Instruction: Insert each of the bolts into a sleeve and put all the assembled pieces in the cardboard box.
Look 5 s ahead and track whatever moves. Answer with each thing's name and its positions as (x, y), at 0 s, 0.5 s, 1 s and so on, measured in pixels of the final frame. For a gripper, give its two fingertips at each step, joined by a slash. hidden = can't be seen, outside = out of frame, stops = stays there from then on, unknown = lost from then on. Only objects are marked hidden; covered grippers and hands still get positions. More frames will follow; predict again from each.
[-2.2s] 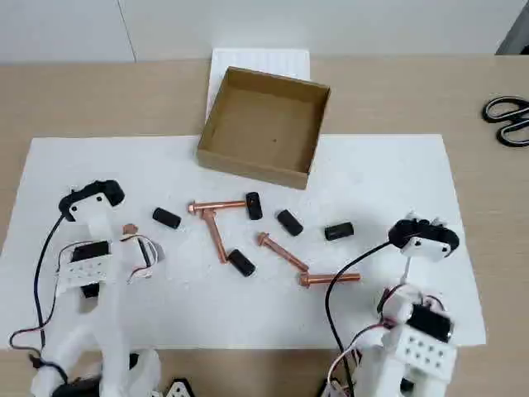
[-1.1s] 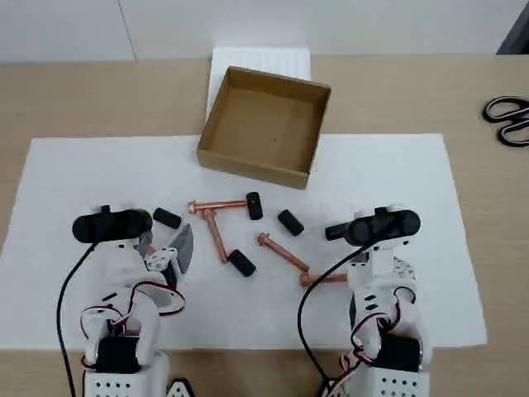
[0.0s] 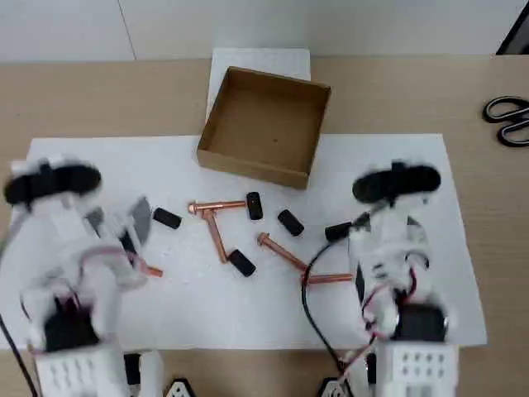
left gripper: (99, 208)/(145, 197) (103, 237)/(141, 238) (96, 237)/(132, 242) (88, 237)/(123, 242) (88, 246)/(123, 252) (100, 249)/(135, 255) (118, 253)/(154, 257) (118, 251)/(154, 255) (118, 250)/(152, 250) (116, 250)/(147, 239) (112, 253)/(138, 233)
right gripper: (365, 215)/(381, 213) (351, 231)/(373, 218) (336, 243)/(359, 222) (326, 242)/(349, 218) (329, 243)/(344, 213) (341, 254)/(345, 220) (347, 251)/(348, 218) (338, 239)/(338, 215) (339, 225)/(337, 208) (346, 212)/(344, 195) (349, 204)/(348, 188)

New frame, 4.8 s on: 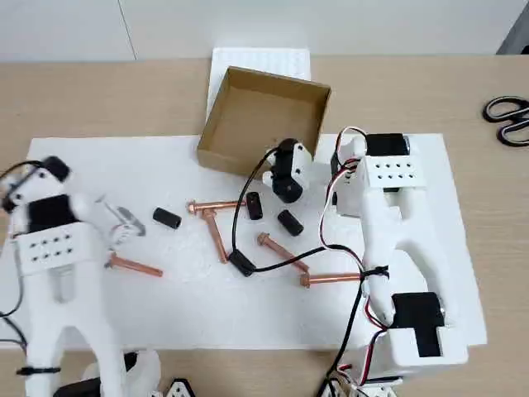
copper bolt: (134, 265) (134, 265) (133, 268) (132, 271) (131, 275) (111, 224) (102, 171) (159, 168) (216, 164) (237, 168) (233, 175)
black sleeve: hidden hidden hidden hidden hidden hidden (350, 137) (308, 170) (266, 202) (248, 216) (246, 217)
left gripper: (115, 250)/(144, 232) (108, 257)/(130, 234) (108, 262)/(124, 240) (111, 266)/(122, 251) (114, 270)/(121, 262) (99, 219)/(106, 212) (93, 165)/(103, 158) (147, 156)/(161, 152) (201, 146)/(219, 145) (220, 147)/(239, 147) (216, 156)/(235, 155)
right gripper: (350, 204)/(349, 188) (348, 204)/(347, 188) (347, 204)/(346, 188) (347, 204)/(346, 188) (347, 204)/(346, 188) (349, 172)/(358, 160) (342, 145)/(361, 137) (300, 178)/(316, 166) (257, 210)/(272, 195) (239, 224)/(253, 206) (238, 225)/(252, 206)

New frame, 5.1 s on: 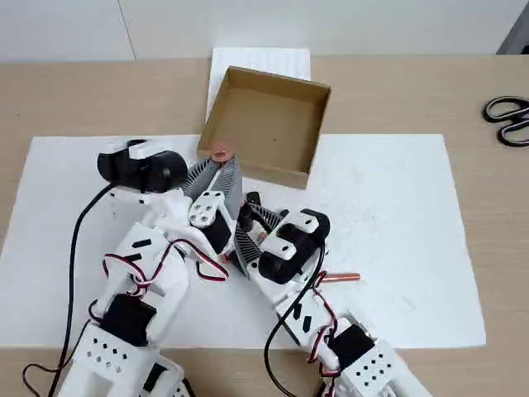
copper bolt: (232, 177) (243, 186) (253, 196) (271, 184) (291, 124) (300, 109) (305, 144) (306, 151) stops
black sleeve: (246, 218) (248, 215) (250, 213) (269, 191) (291, 123) (300, 106) (305, 140) (307, 146) stops
left gripper: (215, 158)/(234, 157) (231, 170)/(270, 177) (246, 182)/(307, 197) (189, 148)/(260, 151) (144, 161)/(178, 158) (139, 188)/(148, 188) (142, 195)/(151, 195) (141, 202)/(150, 202) (139, 210)/(148, 210) (138, 218)/(147, 218) (170, 215)/(183, 220)
right gripper: (237, 226)/(251, 206) (240, 224)/(255, 204) (243, 221)/(258, 203) (262, 193)/(283, 179) (282, 127)/(303, 119) (287, 108)/(311, 102) (285, 132)/(318, 125) (302, 165)/(332, 158) (322, 199)/(346, 193) (343, 234)/(361, 228) (345, 241)/(362, 235)

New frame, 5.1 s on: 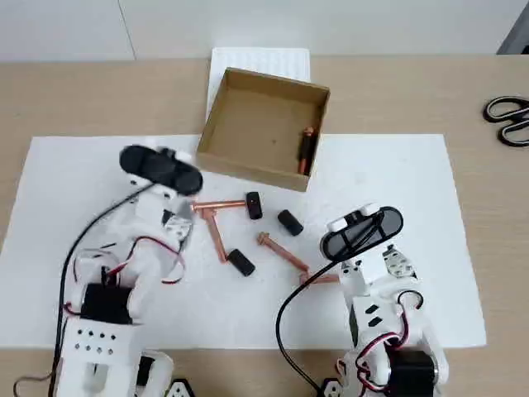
copper bolt: (215, 236) (215, 236) (216, 235) (209, 219) (148, 201) (76, 227) (73, 252) (74, 253) (77, 248) (106, 198) (206, 127)
black sleeve: (290, 222) (290, 222) (290, 222) (290, 222) (290, 222) hidden hidden hidden hidden hidden (308, 192)
black sleeve: (241, 263) (241, 263) (244, 262) (252, 261) stops
left gripper: (178, 214)/(193, 220) (201, 213)/(230, 208) (201, 229)/(225, 225) (198, 209)/(212, 207) (136, 190)/(147, 186) (61, 221)/(69, 213) (58, 247)/(65, 239) (59, 249)/(66, 240) (62, 244)/(69, 236) (89, 191)/(101, 184) (187, 116)/(209, 113)
right gripper: (345, 241)/(361, 235) (343, 241)/(360, 235) (343, 241)/(360, 235) (346, 241)/(365, 234) (325, 230)/(350, 219) (283, 215)/(313, 200) (274, 221)/(304, 209) (279, 230)/(305, 218) (283, 225)/(304, 215) (290, 201)/(307, 193) (297, 199)/(318, 188)

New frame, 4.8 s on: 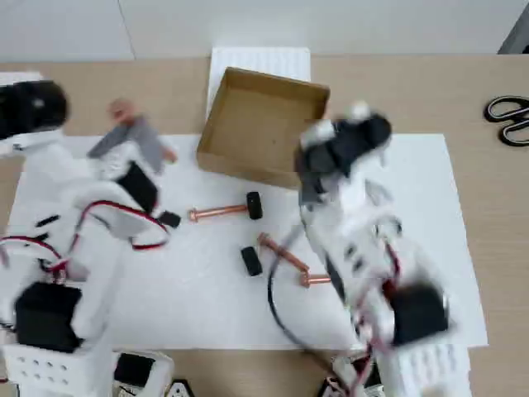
copper bolt: (143, 131) (249, 133) (278, 153) (290, 165) (283, 162) (283, 166) (282, 176) (301, 134) (320, 91) (286, 88) hidden
black sleeve: (308, 164) (305, 203) (299, 199) (298, 200) (298, 199) (289, 205) (290, 205) (305, 150) (319, 94) (286, 87) (283, 114)
left gripper: (124, 121)/(141, 117) (231, 121)/(254, 119) (262, 141)/(283, 139) (274, 151)/(295, 150) (266, 148)/(286, 148) (268, 151)/(288, 152) (267, 164)/(287, 165) (200, 164)/(228, 158) (132, 164)/(169, 151) (145, 214)/(154, 213) (145, 215)/(155, 214)
right gripper: (300, 171)/(318, 161) (293, 209)/(314, 197) (289, 205)/(309, 192) (287, 207)/(307, 193) (286, 207)/(307, 193) (279, 213)/(297, 196) (279, 213)/(298, 195) (294, 158)/(314, 146) (308, 103)/(330, 96) (277, 95)/(296, 89) (275, 121)/(293, 115)

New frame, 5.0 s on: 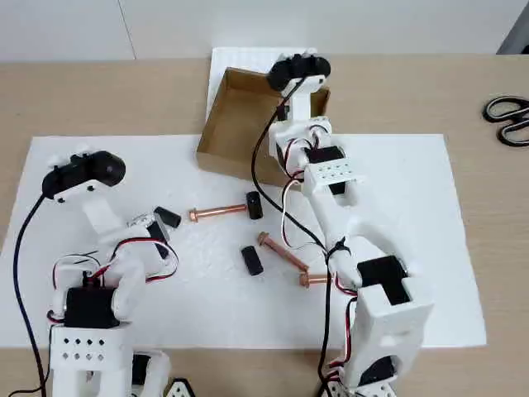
black sleeve: (283, 114) hidden (295, 138) stops
left gripper: (145, 215)/(155, 214) (145, 218)/(155, 217) (136, 208)/(146, 208) (127, 201)/(136, 202) (130, 217)/(139, 217) (133, 232)/(143, 233) stops
right gripper: (275, 121)/(293, 115) (278, 122)/(307, 115) (320, 146)/(352, 136) (350, 233)/(379, 227) (315, 237)/(342, 227) (273, 240)/(299, 226) (240, 250)/(266, 236) (237, 264)/(264, 248) (240, 268)/(265, 253) (241, 267)/(263, 254) (241, 261)/(258, 254)

